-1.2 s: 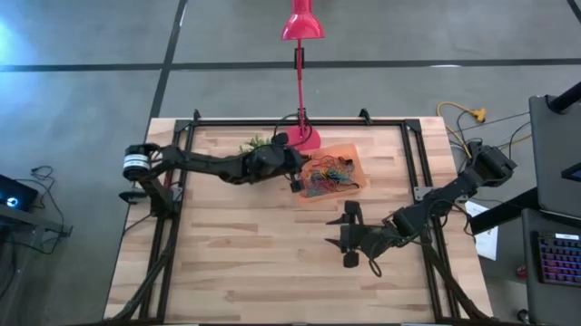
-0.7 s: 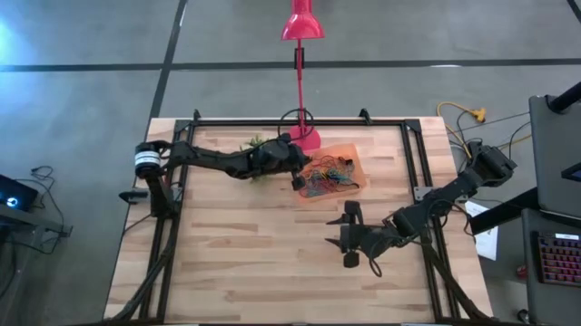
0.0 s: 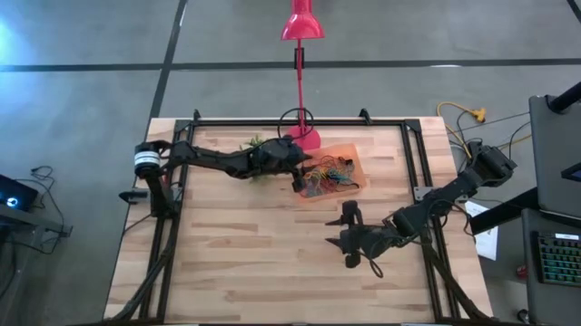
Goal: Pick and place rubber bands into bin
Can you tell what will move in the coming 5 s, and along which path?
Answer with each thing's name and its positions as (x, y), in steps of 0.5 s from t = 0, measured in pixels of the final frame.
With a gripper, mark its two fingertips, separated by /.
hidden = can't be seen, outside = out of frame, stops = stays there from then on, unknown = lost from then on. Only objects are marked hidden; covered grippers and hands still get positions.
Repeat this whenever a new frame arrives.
robot's left gripper: (312, 158)/(315, 165) (300, 162)/(301, 173) (273, 170)/(273, 181) (260, 178)/(260, 189) (241, 182)/(241, 193) (239, 191)/(238, 202) (234, 193)/(233, 204) (228, 195)/(227, 206) stops
robot's right gripper: (326, 238)/(325, 225) (331, 228)/(331, 214) (358, 207)/(357, 193) (358, 199)/(356, 186) (357, 196)/(356, 183) (361, 194)/(361, 181) (368, 194)/(368, 181) stops

